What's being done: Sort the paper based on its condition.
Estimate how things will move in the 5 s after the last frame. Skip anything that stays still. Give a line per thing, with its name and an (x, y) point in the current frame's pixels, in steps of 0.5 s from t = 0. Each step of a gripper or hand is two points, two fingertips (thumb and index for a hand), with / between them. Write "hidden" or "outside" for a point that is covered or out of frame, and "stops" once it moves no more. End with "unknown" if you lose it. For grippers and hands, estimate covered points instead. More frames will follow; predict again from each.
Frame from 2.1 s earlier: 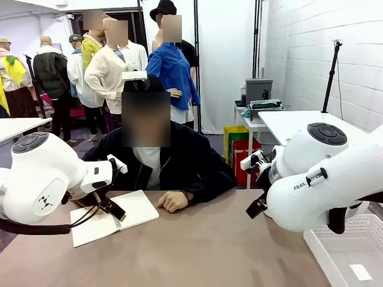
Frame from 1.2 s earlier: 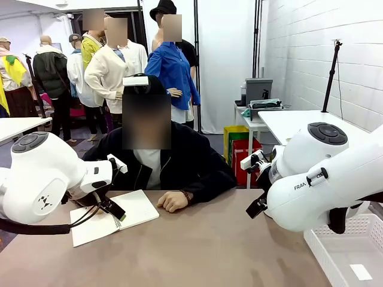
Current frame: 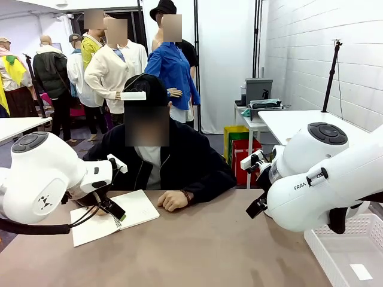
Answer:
hand on the left: (108, 207)/(107, 211) (131, 202)/(130, 206) (142, 199)/(140, 203) (141, 199)/(140, 203) (141, 200)/(140, 203) (140, 200)/(139, 204) (139, 200)/(138, 204) (137, 200)/(136, 204) (136, 200)/(135, 204) stops
hand on the right: (158, 204)/(163, 207) (153, 204)/(156, 208) (151, 203)/(153, 209) stops
robot's left gripper: (127, 220)/(109, 208) (136, 215)/(117, 204) (125, 190)/(111, 177) (96, 152)/(87, 141) (75, 127)/(65, 117) (74, 126)/(64, 116) (74, 127)/(64, 116) (74, 125)/(61, 115) (62, 129)/(47, 119) (53, 127)/(37, 116) (55, 126)/(39, 116)
robot's right gripper: (271, 203)/(251, 217) (260, 207)/(238, 222) (238, 181)/(214, 194) (236, 138)/(210, 145) (249, 107)/(222, 111) (250, 103)/(224, 108) (250, 103)/(223, 108) (252, 104)/(224, 108) (257, 99)/(228, 102) (266, 99)/(237, 102) (270, 103)/(241, 105)

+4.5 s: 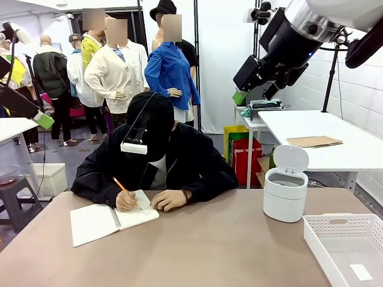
white spiral notebook: (114, 217) (114, 217) (114, 217) (114, 217) (114, 217) (114, 217) (114, 217) (114, 217) (123, 212) stops
orange pencil: (128, 194) (127, 194) (126, 195) (123, 195) (122, 194) (122, 195) (120, 195) (102, 193) (109, 204) (109, 215) (109, 215)
white paper sheet with writing: (135, 209) (135, 209) (135, 209) (135, 209) (135, 209) (135, 209) (135, 209) (135, 209) (143, 211) stops
hand on the left: (136, 200)/(135, 204) (134, 200)/(134, 205) (133, 200)/(133, 205) (130, 200)/(131, 205) (129, 200)/(130, 205) (129, 200)/(130, 205) (127, 200)/(128, 205) (108, 197)/(107, 204) (109, 212)/(101, 220) (109, 220)/(99, 226) (121, 211)/(116, 224)
hand on the right: (151, 203)/(153, 209) (151, 203)/(153, 209) (151, 203)/(153, 209) (151, 203)/(153, 209) (151, 203)/(153, 209) (151, 203)/(153, 209) (151, 203)/(153, 209) (140, 199)/(143, 204) (156, 196)/(154, 209) (131, 215)/(133, 227) (136, 207)/(133, 218)

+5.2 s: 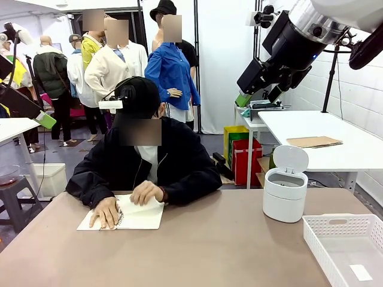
white paper sheet with writing: (141, 204) (144, 206) (143, 203) (144, 200) (150, 198) (157, 199) (153, 194) (144, 181) (139, 171) (154, 170) (180, 178)
hand on the left: (119, 212)/(116, 224) (122, 210)/(117, 224) (122, 211)/(117, 224) (123, 211)/(117, 224) (122, 211)/(117, 224) (122, 211)/(117, 224) (124, 203)/(121, 214) (128, 182)/(132, 188) (134, 166)/(143, 169) (135, 168)/(149, 176) (127, 169)/(147, 183)
hand on the right: (133, 194)/(132, 201) (152, 200)/(159, 215) (149, 200)/(151, 211) (150, 198)/(146, 207) (161, 196)/(155, 204) (163, 203)/(162, 207) (158, 195)/(156, 197) (148, 178)/(142, 175) (139, 164)/(131, 158) (150, 162)/(145, 163) (172, 174)/(175, 183)

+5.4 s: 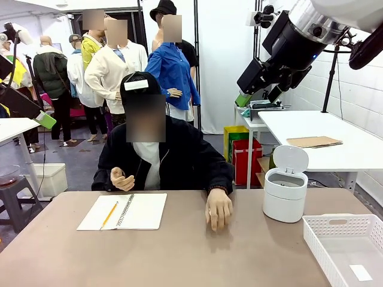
white spiral notebook: (123, 212) (123, 212) (122, 212) (111, 211) (103, 210) stops
orange pencil: (109, 215) (109, 215) (112, 215) (109, 190) (109, 179) (115, 189) (119, 195) (117, 195) (116, 194) (117, 196) (120, 195)
white paper sheet with writing: (220, 215) (229, 225) stops
white paper sheet with writing: (143, 211) (143, 211) (142, 211) (131, 209) (123, 206) (122, 205) stops
hand on the left: (119, 171)/(133, 177) (105, 172)/(104, 185) (113, 211)/(101, 220) (111, 187)/(113, 193) (113, 180)/(120, 184) (121, 192)/(125, 196) (125, 199)/(127, 203) (124, 199)/(126, 203) (122, 199)/(126, 203) (124, 200)/(127, 204) (127, 199)/(129, 204)
hand on the right: (208, 222)/(214, 230) (178, 195)/(181, 205) (155, 216)/(158, 224) (149, 206)/(147, 214) (142, 201)/(140, 210) (139, 205)/(140, 212) stops
robot's right gripper: (269, 102)/(240, 104) (269, 102)/(240, 104) (269, 102)/(240, 104) (269, 102)/(240, 104) (269, 102)/(240, 104) (269, 102)/(240, 104) (269, 102)/(240, 104) (269, 102)/(240, 104) (270, 110)/(241, 113) (269, 174)/(242, 183) (256, 204)/(230, 216)

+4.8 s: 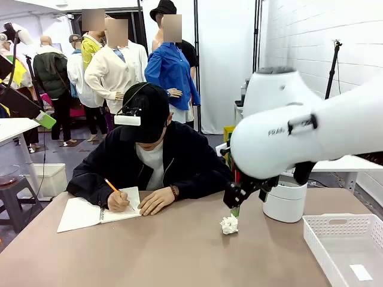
white paper sheet with writing: (229, 225) (229, 225) (229, 225) (229, 225) (229, 225) (229, 225) (229, 225) (229, 225) (232, 223) (238, 208) (244, 170)
robot's right gripper: (263, 200)/(236, 212) (249, 199)/(223, 210) (249, 199)/(225, 210) (240, 210)/(218, 220) (245, 222)/(224, 233) (243, 229)/(222, 239) (238, 225)/(218, 235) (238, 225)/(218, 235) (235, 227)/(223, 232) (238, 213)/(232, 215) (245, 170)/(239, 172)

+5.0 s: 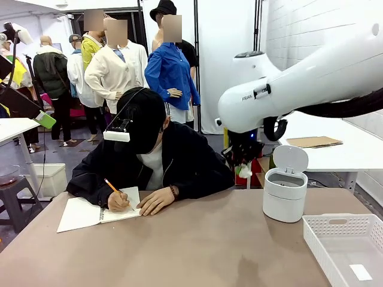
white spiral notebook: (101, 209) (101, 209) (101, 209) (101, 209) (101, 209) (101, 209) (105, 210) (124, 211) (128, 212) stops
orange pencil: (120, 195) (119, 194) (119, 194) (117, 194) (116, 195) (114, 194) (105, 195) (109, 211) (120, 211) stops
white paper sheet with writing: (244, 170) (262, 156) (279, 156) (286, 160) (282, 176) (287, 188) stops
white paper sheet with writing: (121, 204) (121, 204) (121, 204) (121, 204) (121, 204) (121, 204) (125, 205) (144, 210) (148, 210) (147, 203) (144, 182)
hand on the left: (126, 199)/(129, 204) (126, 199)/(128, 203) (126, 199)/(127, 203) (124, 199)/(127, 203) (123, 200)/(125, 204) (121, 199)/(124, 204) (112, 200)/(113, 206) (105, 216)/(99, 226) (124, 213)/(120, 224) stops
hand on the right: (137, 207)/(140, 213) (137, 207)/(140, 213) (137, 207)/(140, 213) (137, 207)/(140, 213) (137, 207)/(140, 213) (137, 207)/(140, 213) (141, 199)/(142, 207) (152, 193)/(149, 211) (134, 215)/(136, 226) (137, 197)/(135, 207) (139, 167)/(135, 172)
robot's right gripper: (245, 170)/(239, 172) (264, 156)/(258, 157) (279, 156)/(273, 158) (287, 162)/(280, 164) (291, 159)/(275, 163) (292, 154)/(267, 161) (280, 154)/(255, 160) (284, 155)/(259, 162) (283, 155)/(257, 161) (251, 141)/(226, 140) (235, 110)/(210, 106)

